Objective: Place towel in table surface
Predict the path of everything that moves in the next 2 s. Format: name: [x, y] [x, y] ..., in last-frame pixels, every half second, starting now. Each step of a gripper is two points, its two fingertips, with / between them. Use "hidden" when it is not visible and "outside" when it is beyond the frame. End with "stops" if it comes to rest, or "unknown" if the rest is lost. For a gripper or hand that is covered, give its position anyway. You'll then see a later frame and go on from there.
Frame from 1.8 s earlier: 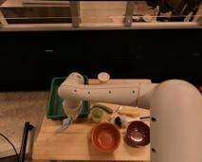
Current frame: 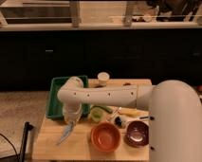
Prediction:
gray towel: [66, 133] [66, 135] [65, 138] [67, 139] [68, 139]
robot's right gripper: [73, 124]/[71, 124] [72, 126]/[70, 126] [71, 128]/[69, 128] [78, 129]/[63, 128] [83, 129]/[60, 126]

